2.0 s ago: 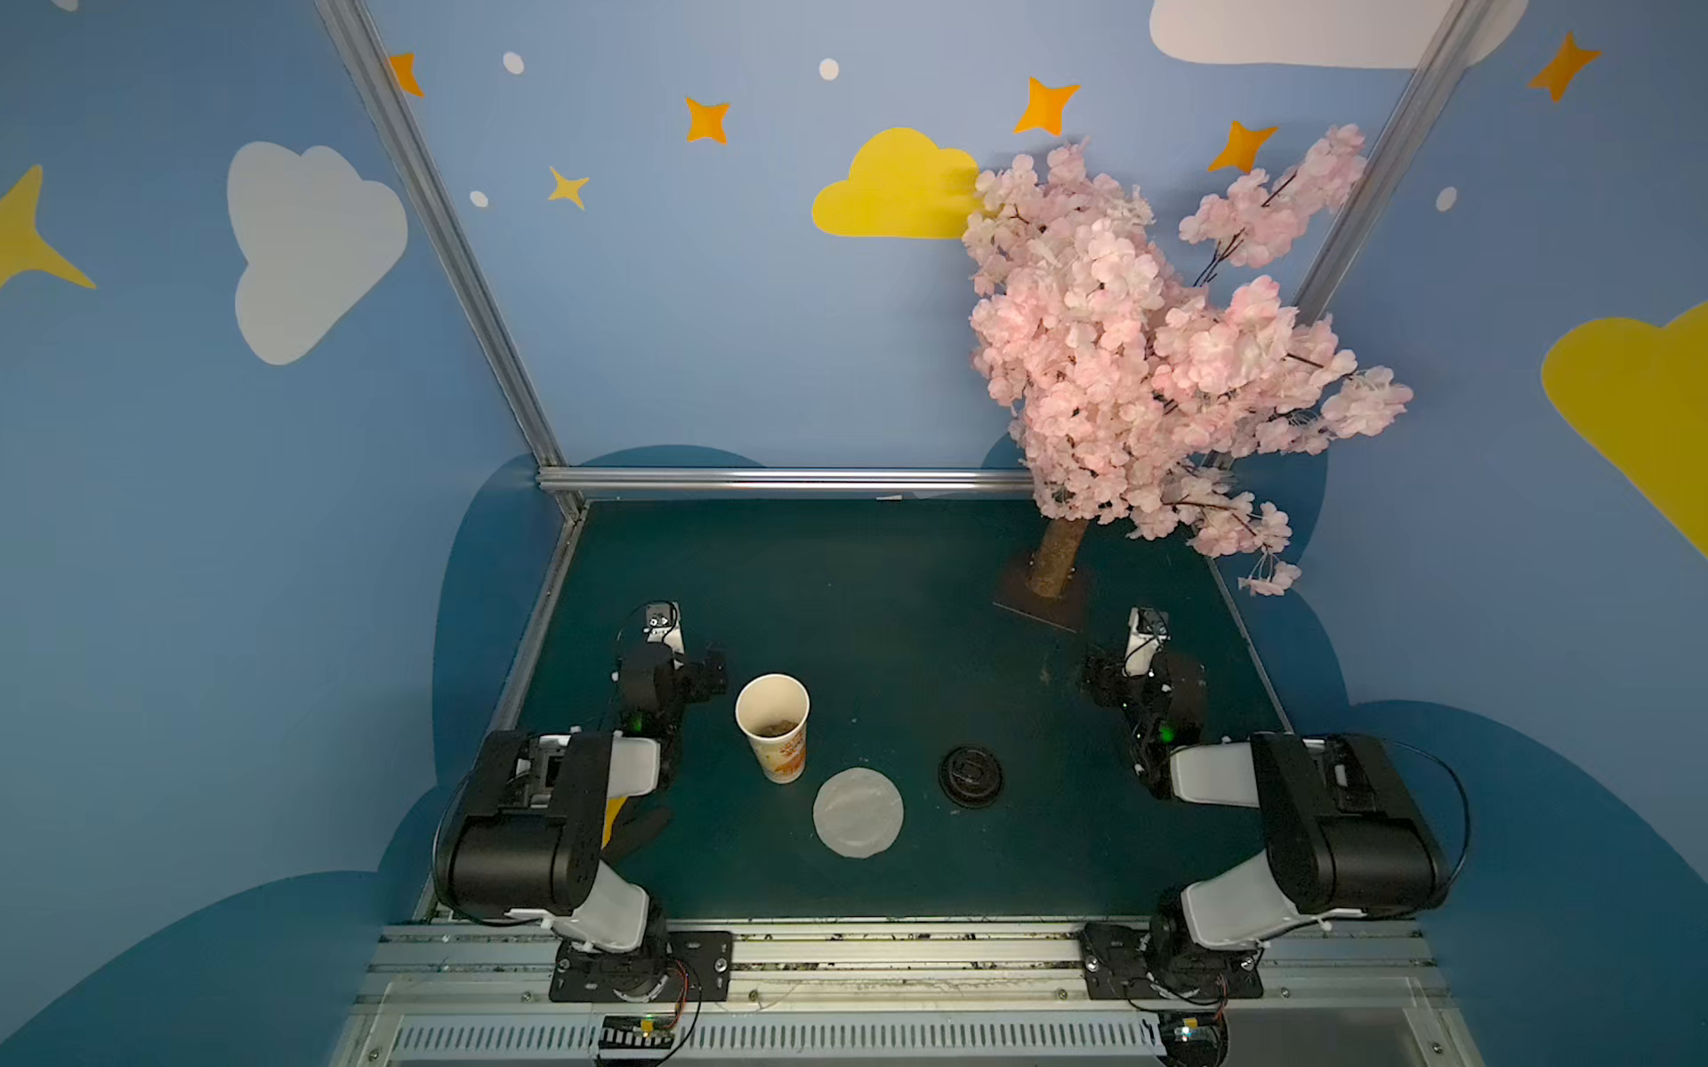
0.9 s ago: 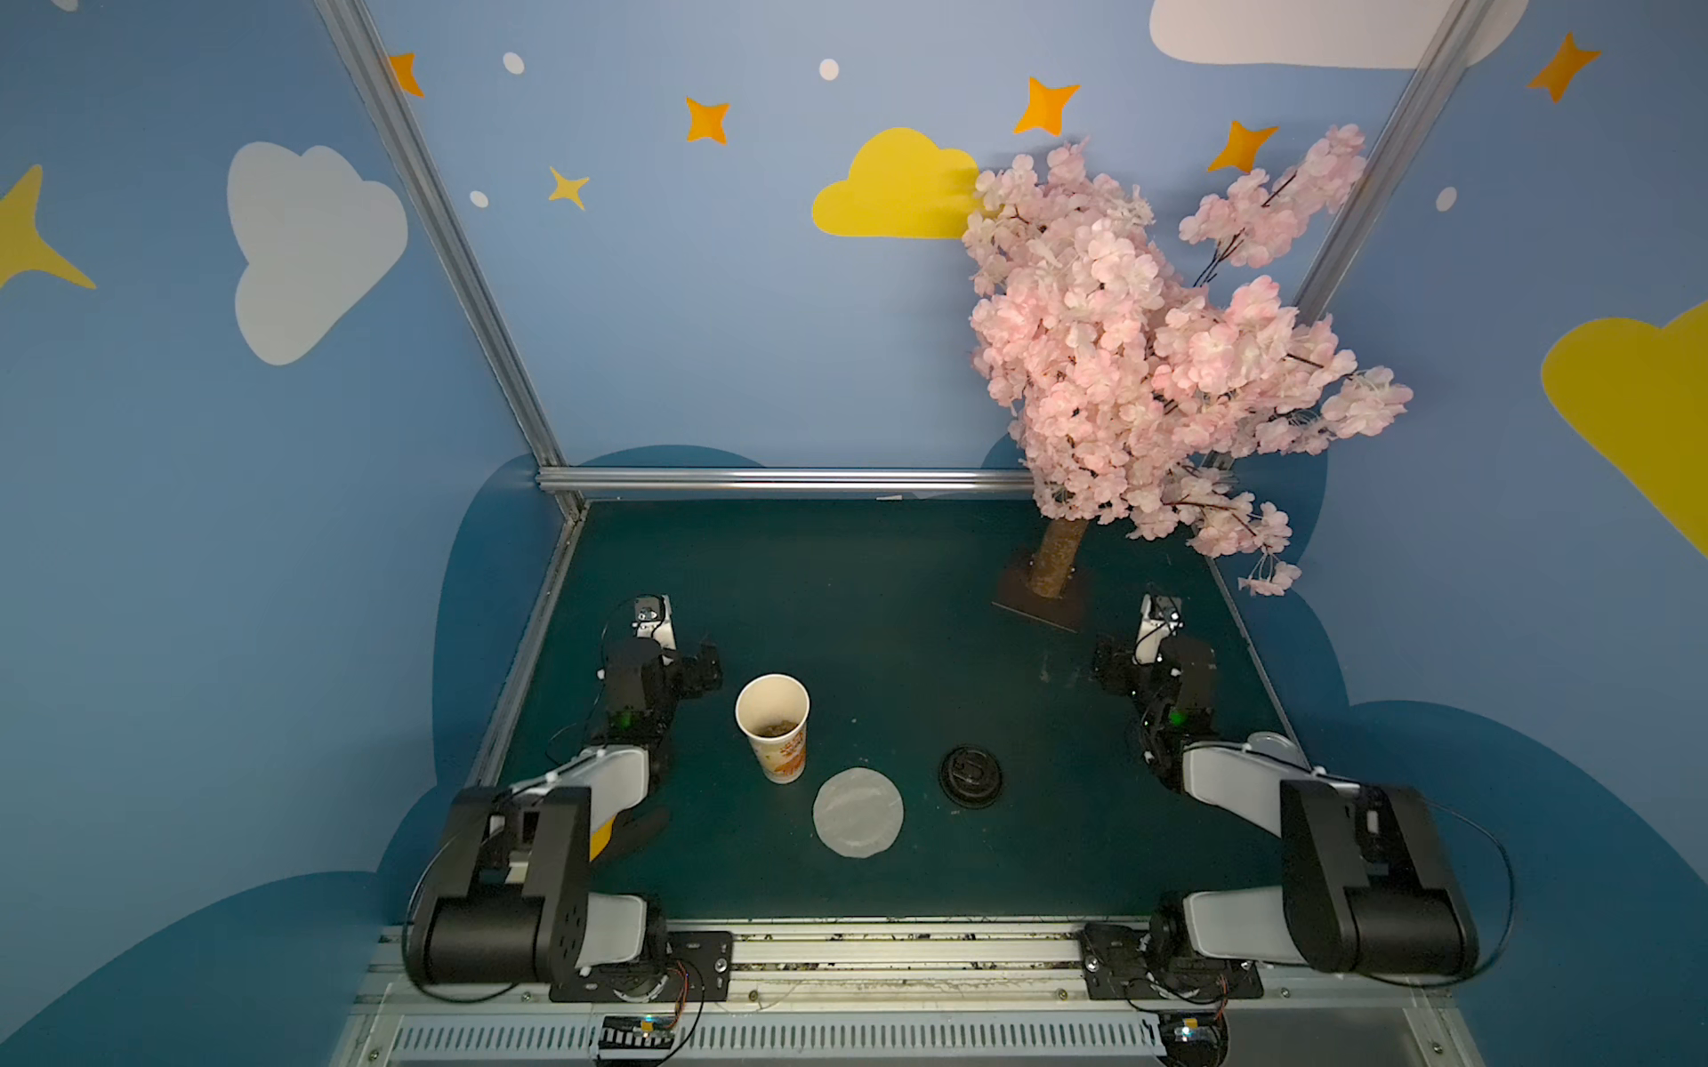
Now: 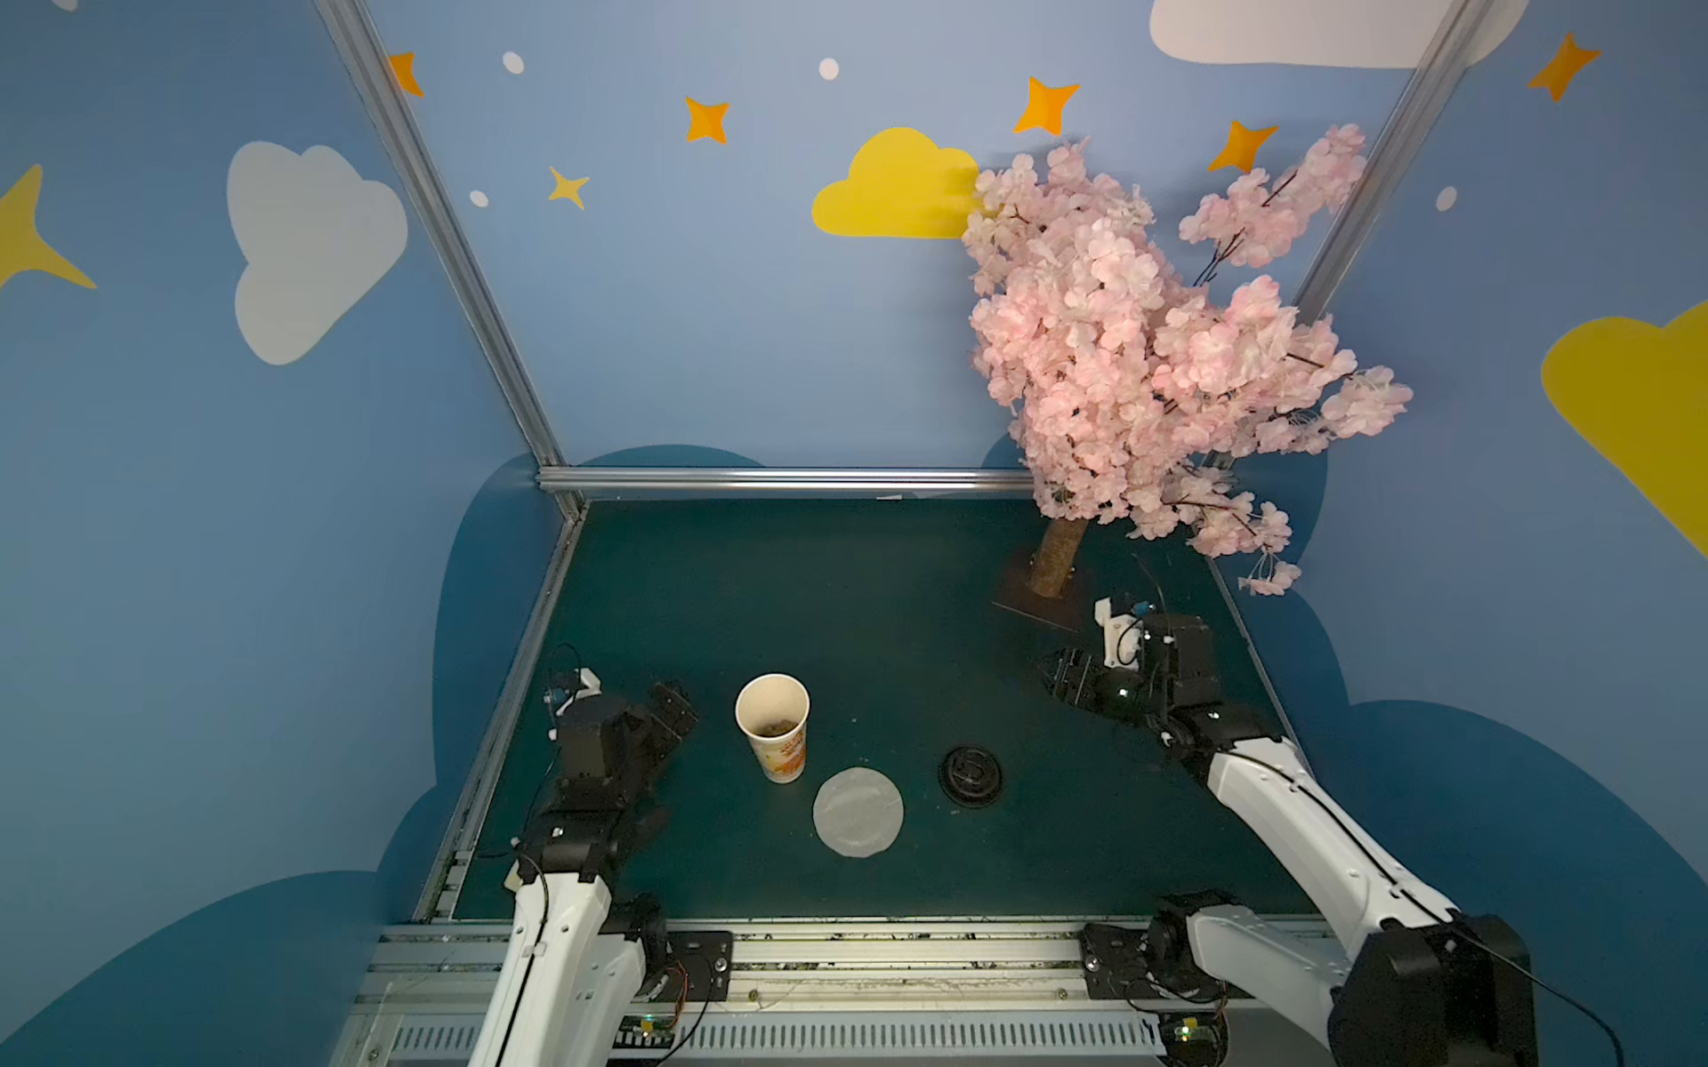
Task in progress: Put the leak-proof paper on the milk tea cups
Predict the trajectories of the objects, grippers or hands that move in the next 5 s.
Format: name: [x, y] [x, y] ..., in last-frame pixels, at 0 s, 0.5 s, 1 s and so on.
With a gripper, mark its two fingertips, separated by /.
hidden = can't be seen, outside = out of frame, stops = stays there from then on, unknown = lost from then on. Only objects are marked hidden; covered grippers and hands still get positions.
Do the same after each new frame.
translucent round leak-proof paper: [857, 811] [857, 811] [857, 811] [857, 811] [842, 818] [817, 830] [811, 830] [809, 830] [825, 811] [819, 816] [813, 819]
left gripper: [672, 686]/[694, 715] [697, 750]/[707, 774] [726, 792]/[731, 816] [777, 822]/[782, 838] [789, 824]/[791, 837] [792, 825]/[792, 836] [789, 828]/[789, 838] [785, 832]/[785, 843] [785, 835]/[785, 843] [787, 822]/[790, 830] [782, 811]/[782, 822]
right gripper: [1054, 656]/[1043, 686] [969, 686]/[955, 707] [918, 736]/[907, 760] [891, 760]/[889, 779] [861, 785]/[860, 798] [840, 799]/[837, 813] [832, 803]/[830, 816] [830, 806]/[830, 816] [833, 774]/[833, 784] [862, 771]/[862, 784] [835, 784]/[835, 798]

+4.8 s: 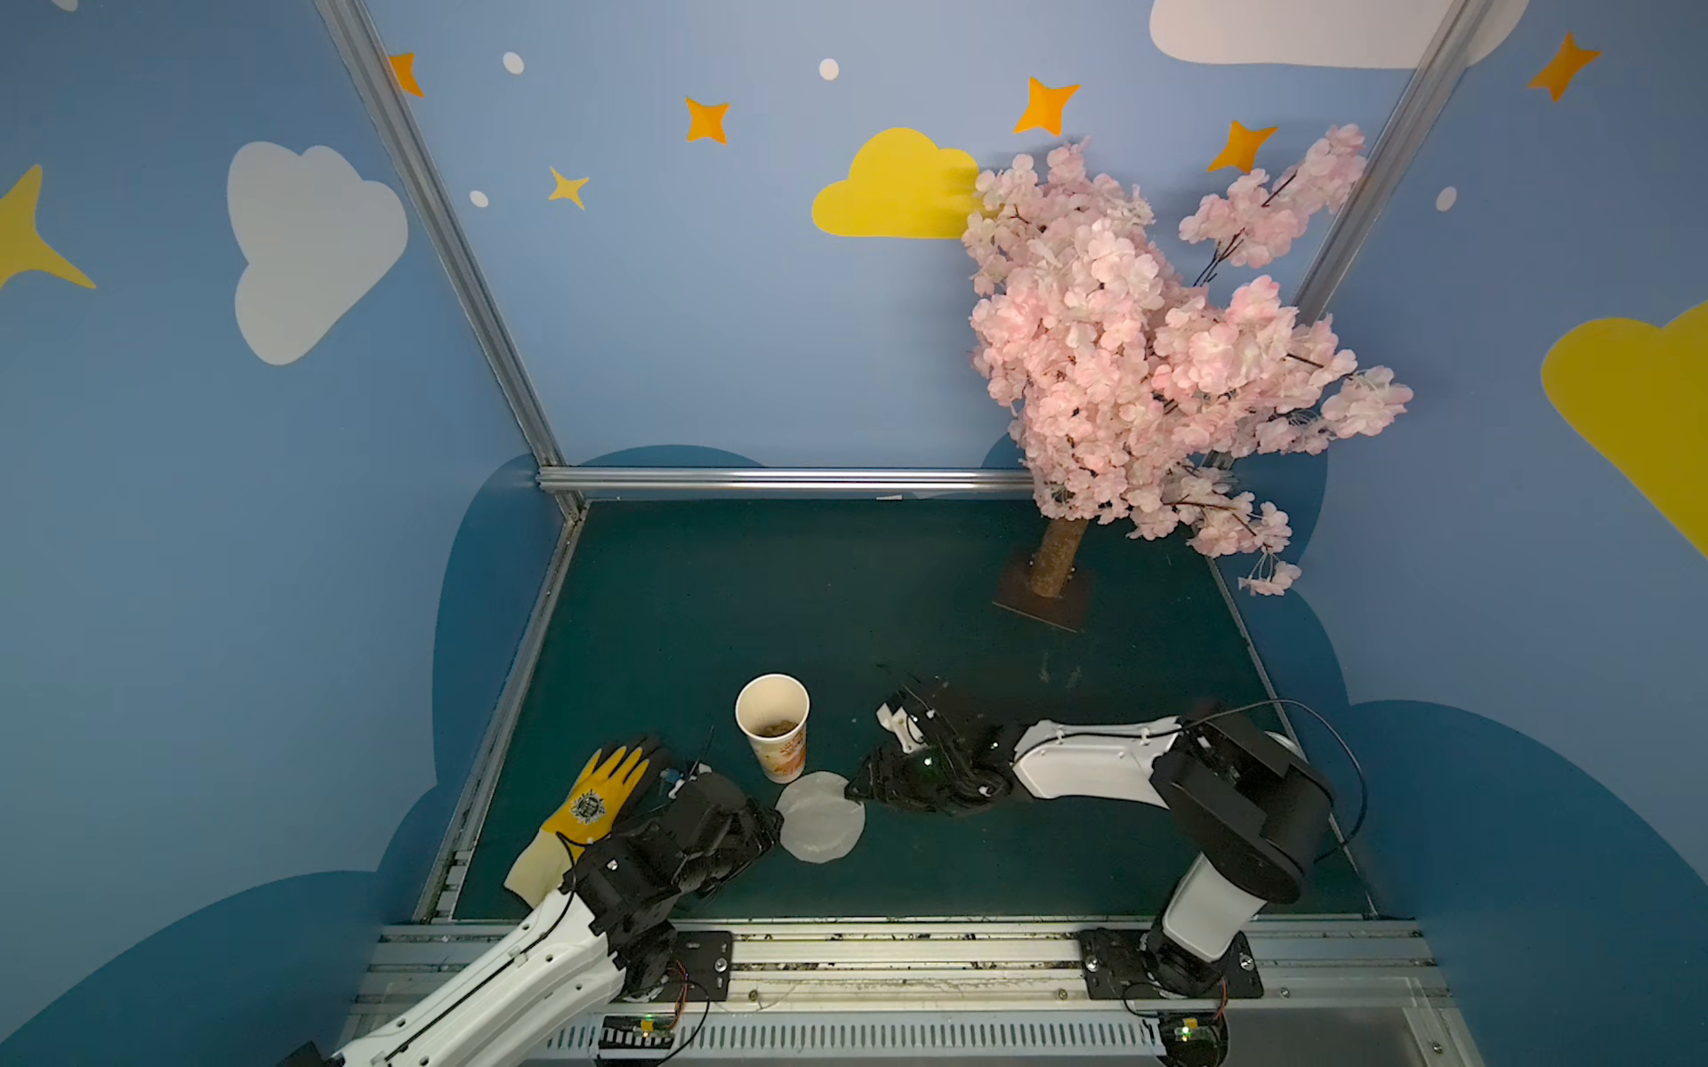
translucent round leak-proof paper: [819, 816] [803, 824] [809, 820] [814, 816] [849, 816] [870, 812] [892, 782] [873, 726] [814, 696] [777, 691] [777, 696]
left gripper: [779, 816]/[779, 827] [787, 803]/[787, 814] [786, 812]/[786, 822] [785, 822]/[785, 830] [819, 814]/[819, 822] [837, 811]/[837, 819] [836, 785]/[836, 795] [763, 691]/[779, 715] [707, 659]/[733, 683] [710, 680]/[729, 692] [727, 684]/[736, 691]
right gripper: [846, 784]/[846, 798] [819, 784]/[819, 798] [819, 783]/[819, 795] [819, 782]/[819, 792] [872, 770]/[872, 782] [891, 773]/[891, 784] [918, 748]/[918, 757] [898, 691]/[898, 699] [838, 660]/[838, 668] [799, 656]/[799, 664] [798, 659]/[798, 667]

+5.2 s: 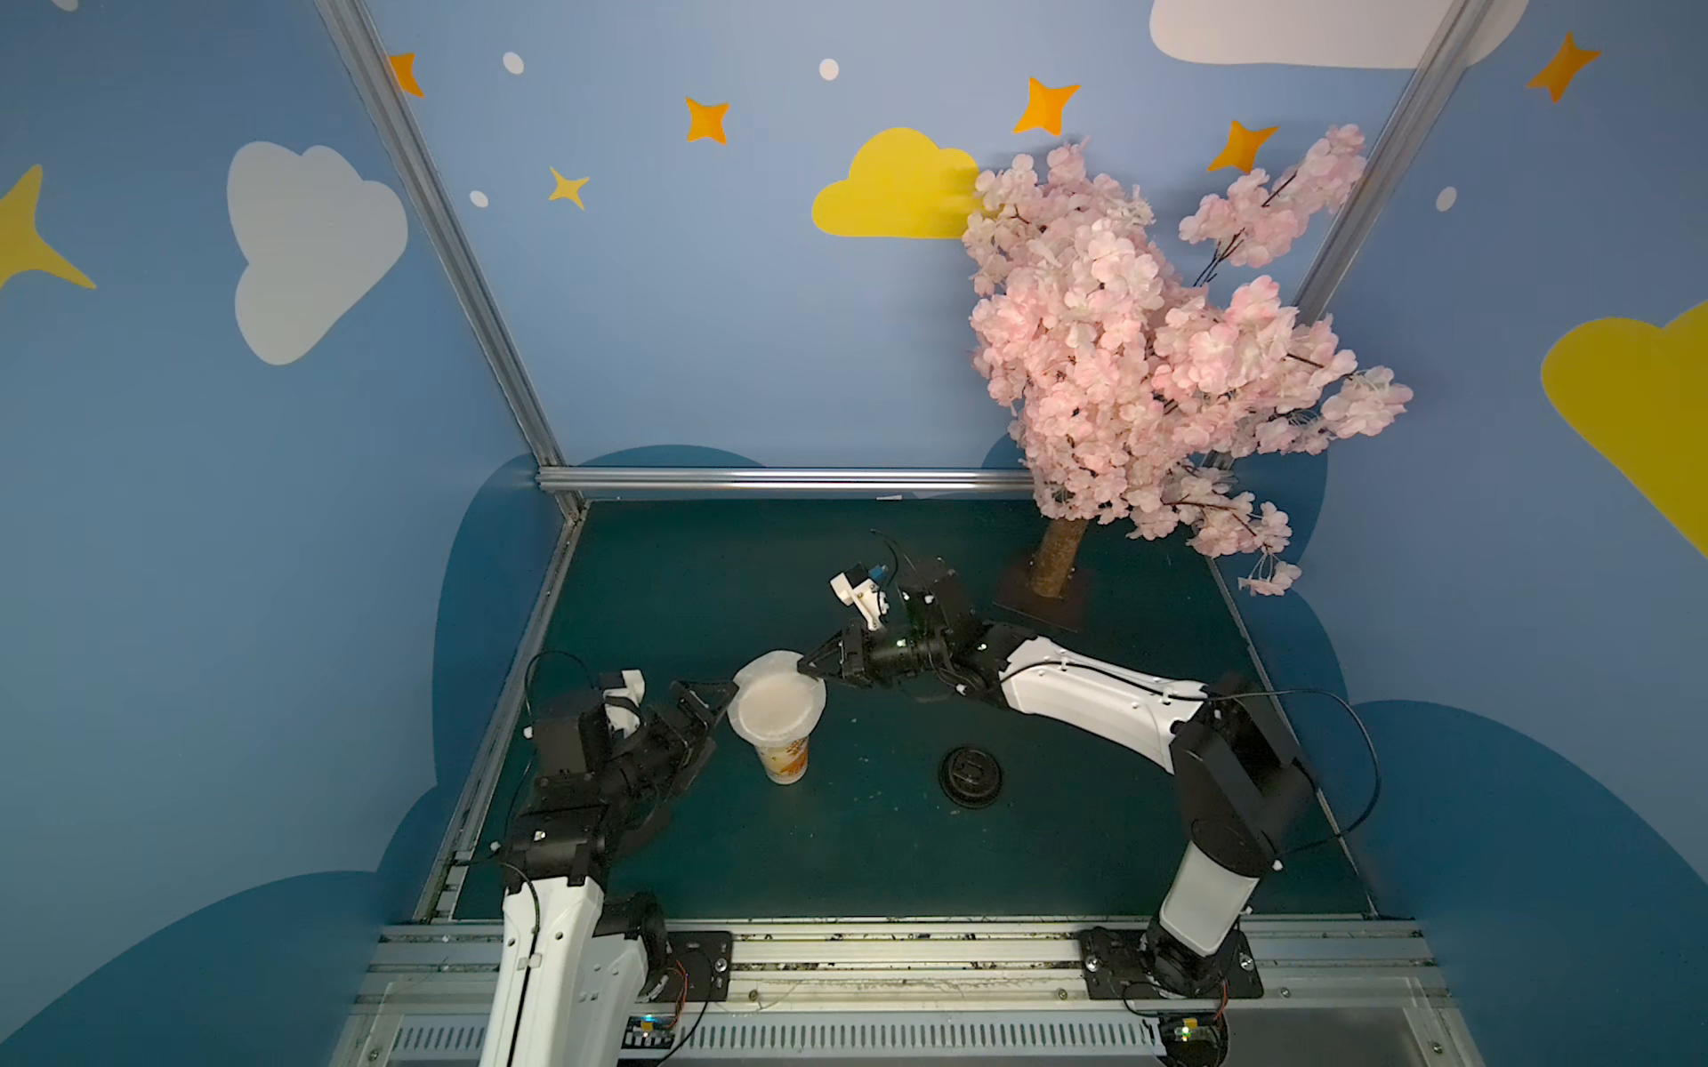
black plastic lid: [971, 774] [971, 774] [971, 774] [971, 774] [971, 774] [971, 774] [971, 774] [971, 774] [971, 774] [980, 747] [980, 718]
left gripper: [731, 686]/[737, 691] [734, 686]/[739, 691] [734, 683]/[739, 688] [734, 680]/[739, 688] [734, 680]/[739, 688] [702, 696]/[715, 706] [671, 712]/[691, 725] [665, 715]/[686, 728] [665, 715]/[686, 728] [695, 722]/[706, 751] [734, 730]/[738, 767]
right gripper: [798, 662]/[798, 670] [798, 664]/[801, 672] [822, 659]/[825, 672] [822, 664]/[825, 678] [817, 667]/[822, 680] [874, 708]/[897, 728] [931, 749]/[972, 775] [942, 762]/[994, 780] [944, 763]/[995, 779] [955, 733]/[1003, 754] [957, 702]/[1001, 727]

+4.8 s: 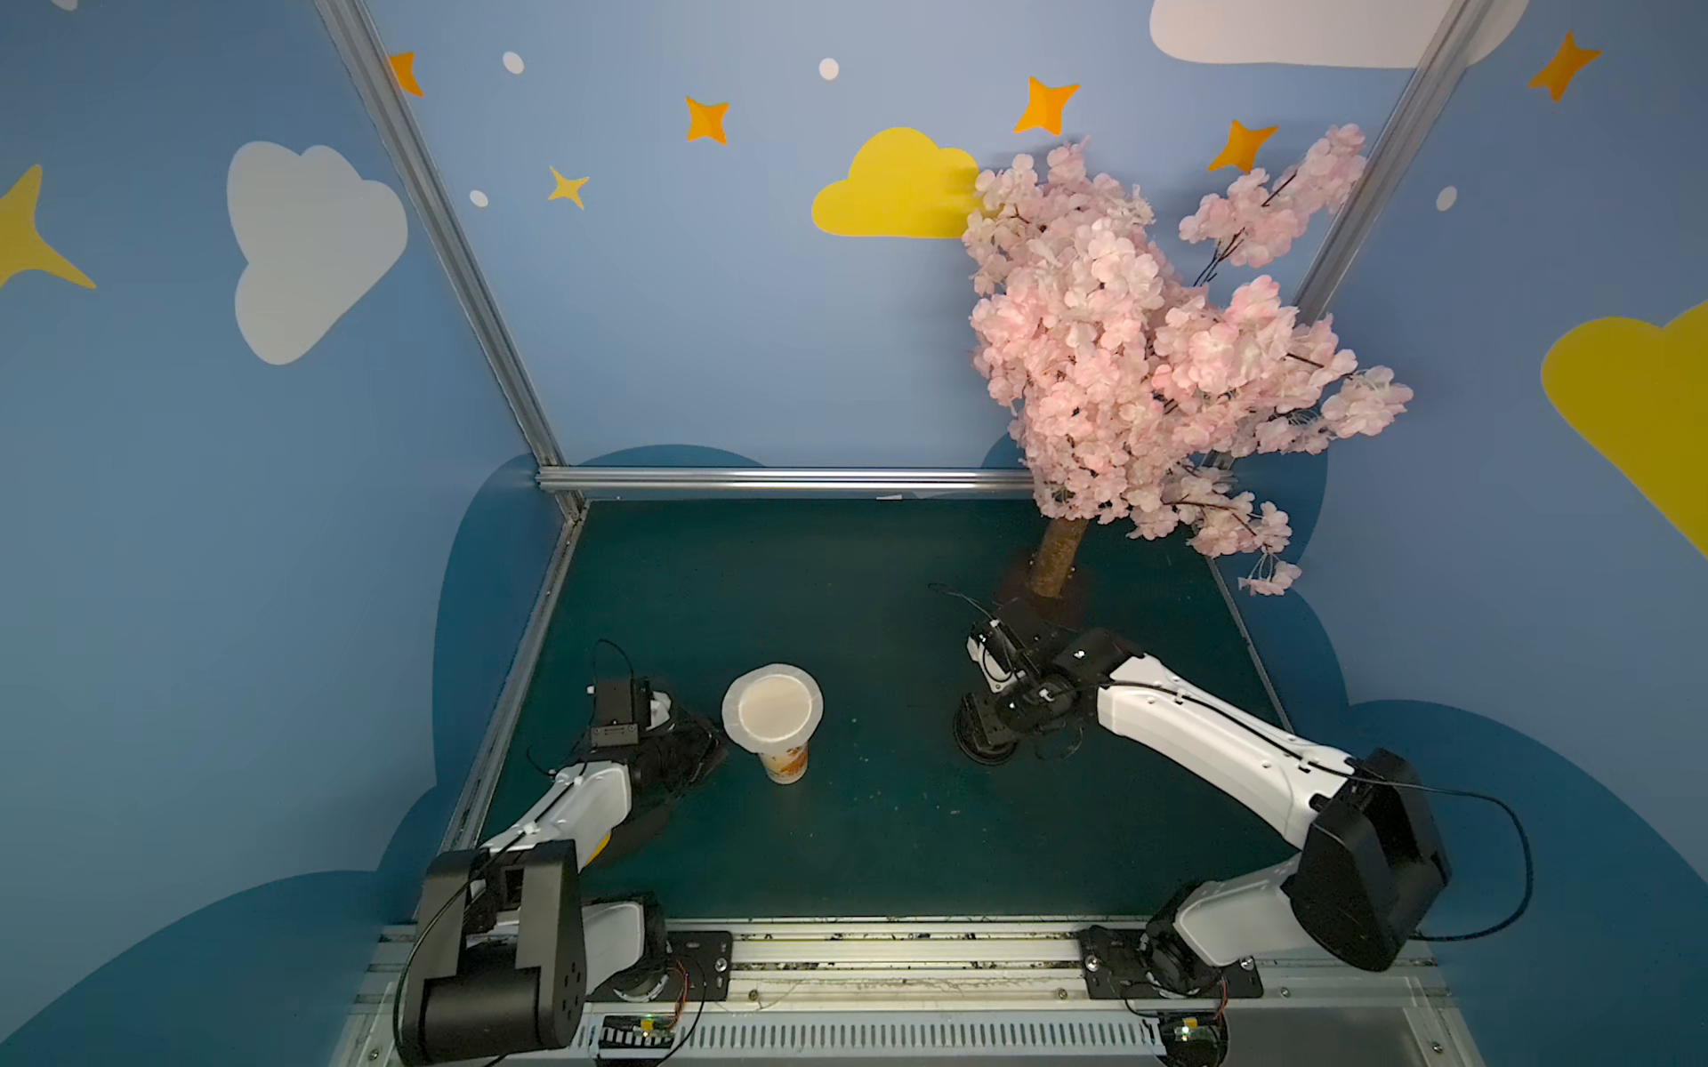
translucent round leak-proof paper: [771, 710] [771, 710] [805, 721] [836, 732] [854, 739] stops
paper milk tea cup: [777, 728] [777, 728] [809, 739] [839, 751] [857, 760] stops
black plastic lid: [987, 728] [969, 702] [934, 694] [896, 699] [869, 723] [859, 731] stops
left gripper: [723, 728]/[726, 766] [750, 734]/[755, 768] [784, 740]/[787, 775] [814, 748]/[817, 782] [830, 755]/[833, 787] stops
right gripper: [963, 712]/[1009, 736] [947, 686]/[990, 712] [914, 678]/[955, 704] [876, 683]/[917, 709] [847, 707]/[890, 731] [838, 718]/[883, 739] [837, 721]/[882, 742] stops

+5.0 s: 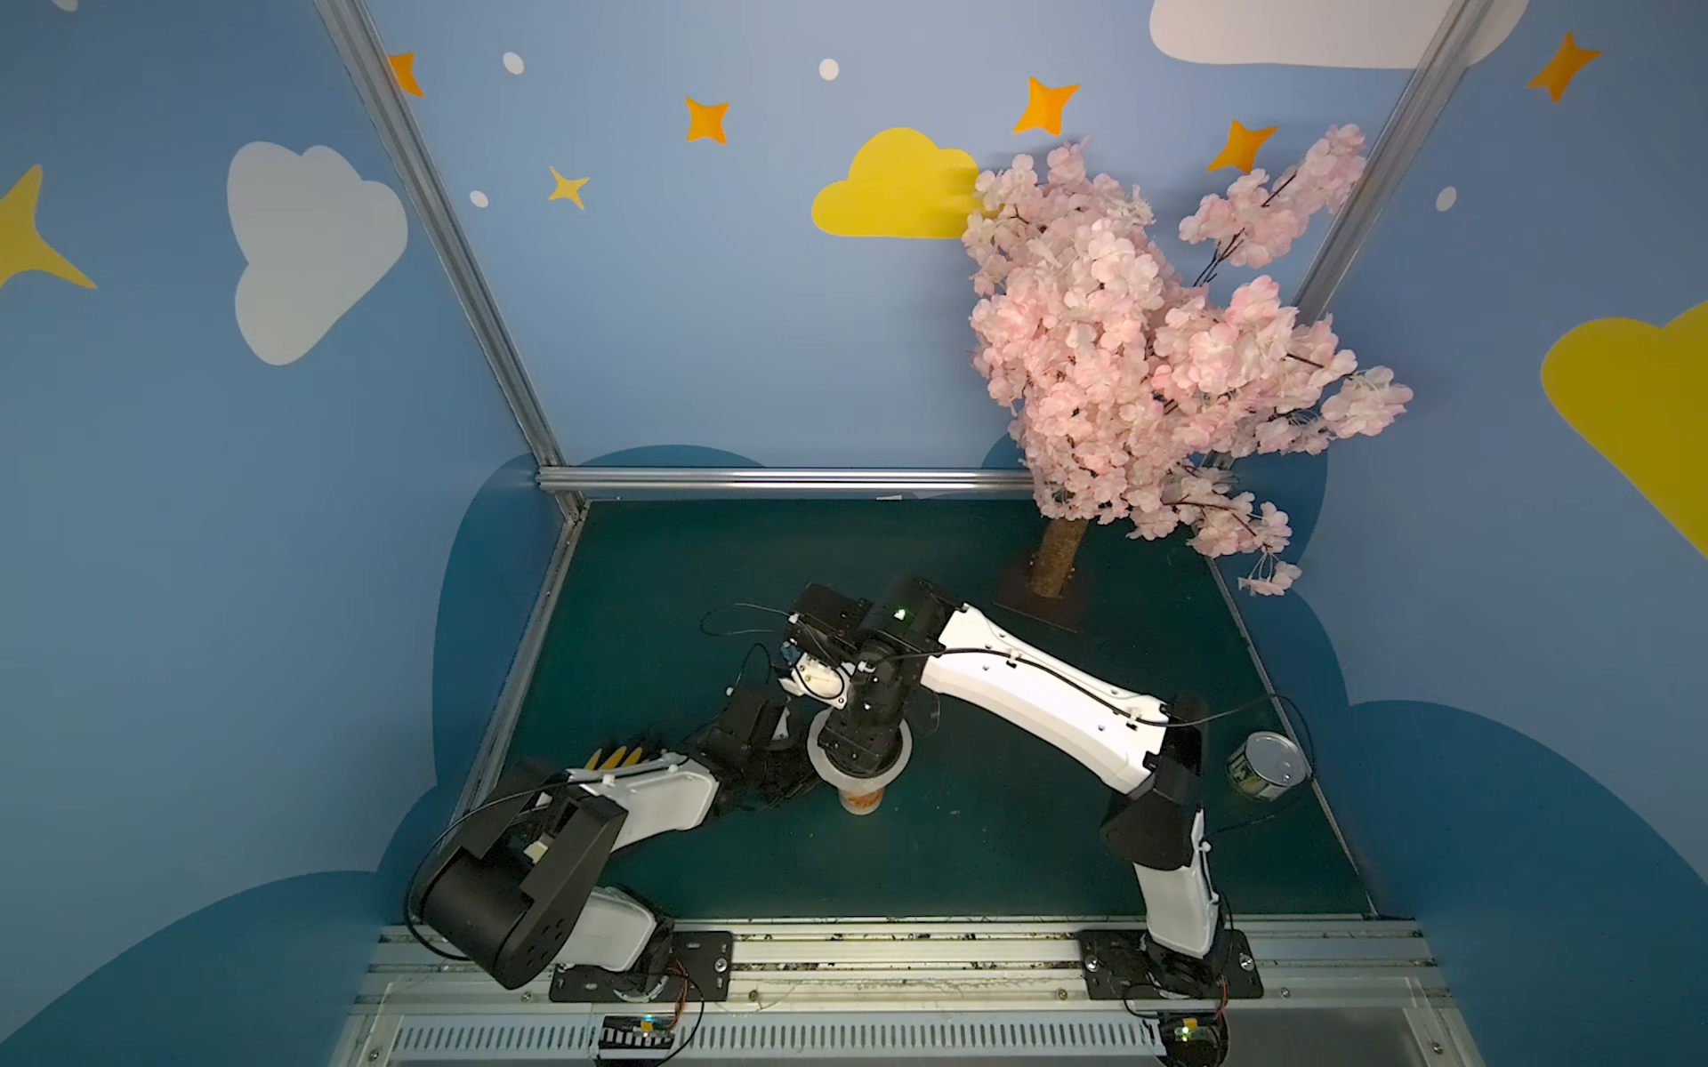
left gripper: [830, 755]/[833, 787] [826, 753]/[828, 787] [795, 731]/[804, 763] [772, 728]/[787, 743] [793, 734]/[806, 745] [812, 737]/[823, 749] [797, 726]/[813, 741] [782, 715]/[803, 734] [809, 696]/[824, 716] [825, 713]/[831, 745] [838, 718]/[837, 752]

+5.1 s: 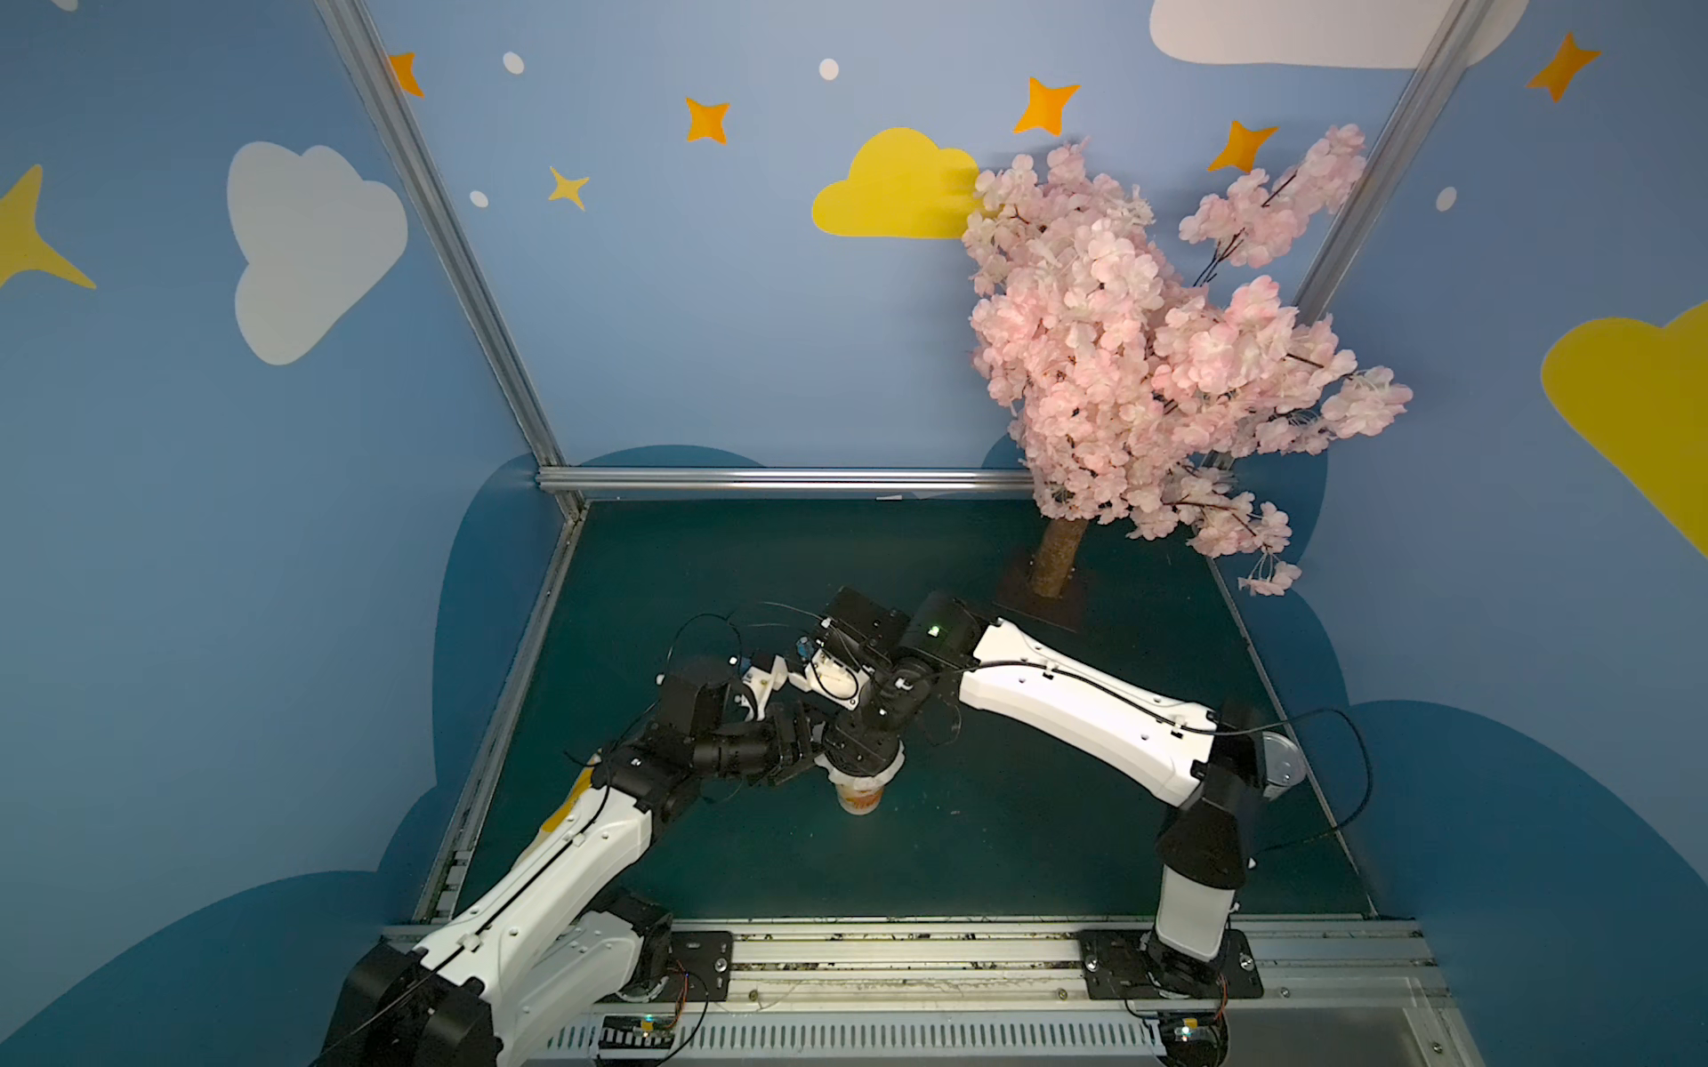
right gripper: [838, 728]/[878, 750] [835, 720]/[875, 742] [903, 728]/[911, 750] [906, 736]/[904, 758] [889, 739]/[889, 760] [891, 734]/[891, 747] [894, 750]/[894, 763] [887, 752]/[887, 765] [881, 750]/[881, 763] [905, 704]/[907, 718] [894, 712]/[897, 723]

